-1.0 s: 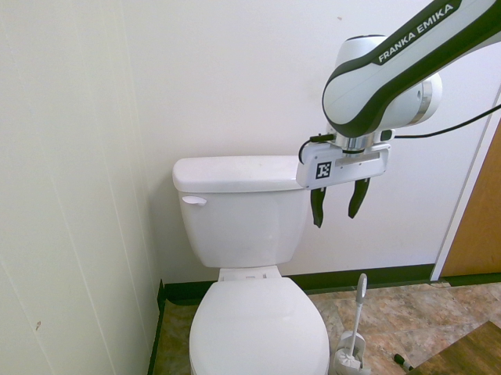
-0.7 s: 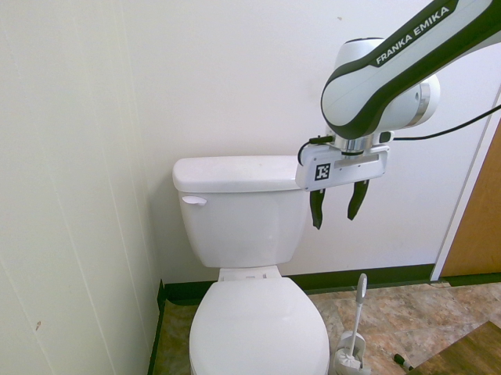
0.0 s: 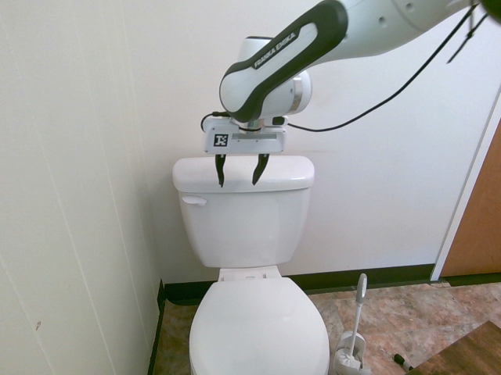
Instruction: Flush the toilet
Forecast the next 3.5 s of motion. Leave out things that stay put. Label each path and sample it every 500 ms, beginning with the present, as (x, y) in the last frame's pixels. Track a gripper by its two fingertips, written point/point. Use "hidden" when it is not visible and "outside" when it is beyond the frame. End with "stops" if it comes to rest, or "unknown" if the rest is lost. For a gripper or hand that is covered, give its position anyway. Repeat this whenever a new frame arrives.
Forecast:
robot gripper: (222, 187)/(254, 185) (201, 187)/(233, 187) (185, 186)/(213, 187) (182, 185)/(201, 186) (186, 187)/(195, 188) (192, 195)/(193, 195) (193, 201)/(195, 201) (193, 204)/(194, 204)

